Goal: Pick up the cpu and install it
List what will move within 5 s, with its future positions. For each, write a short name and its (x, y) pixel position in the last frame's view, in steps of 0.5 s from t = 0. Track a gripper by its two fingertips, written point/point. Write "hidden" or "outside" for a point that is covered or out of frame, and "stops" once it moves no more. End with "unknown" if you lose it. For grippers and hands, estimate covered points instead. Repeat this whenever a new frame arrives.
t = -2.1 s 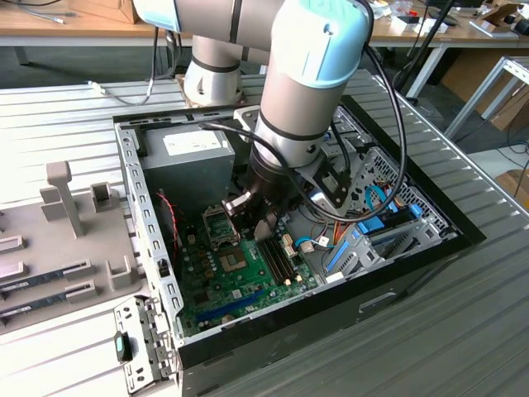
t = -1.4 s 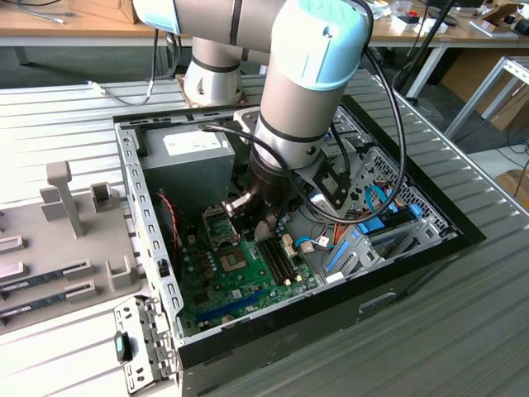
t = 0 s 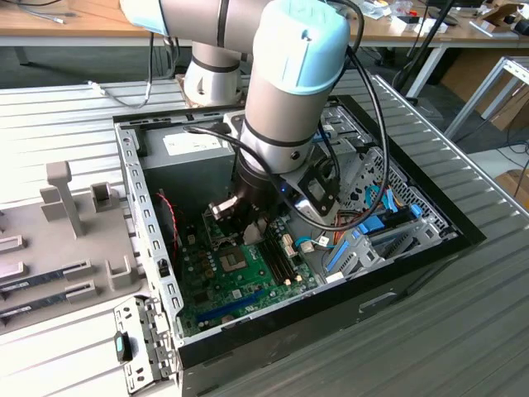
square silver CPU: (254, 233) (247, 237) (242, 240) (238, 243) (236, 246) (234, 250) (234, 252) (235, 254) stops
gripper: (261, 231)/(239, 239) (253, 235)/(231, 243) (248, 238)/(226, 246) (246, 241)/(224, 248) (243, 243)/(221, 251) (243, 246)/(221, 254) (244, 251)/(222, 259) (245, 252)/(222, 259) stops

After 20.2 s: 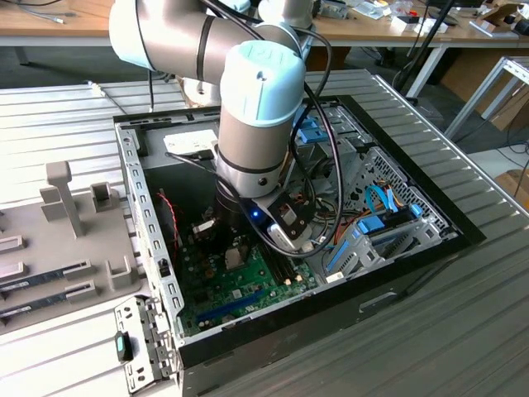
gripper: (244, 254)/(225, 260) (246, 253)/(223, 259) (247, 247)/(223, 254) (245, 246)/(235, 249) (247, 245)/(247, 245) (251, 240)/(251, 241) (256, 236)/(255, 236) (258, 235)/(257, 235) (258, 234)/(257, 235) (258, 234)/(257, 234) (255, 229)/(255, 229)

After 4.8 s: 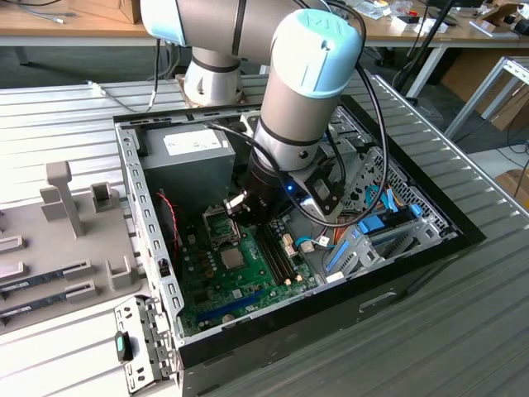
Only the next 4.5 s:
gripper: (257, 232)/(256, 232) (253, 225)/(253, 225) (250, 216)/(250, 216) (247, 215)/(247, 215) (248, 215)/(247, 215) (246, 212)/(246, 213) (244, 208)/(244, 208) (241, 203)/(241, 204) stops

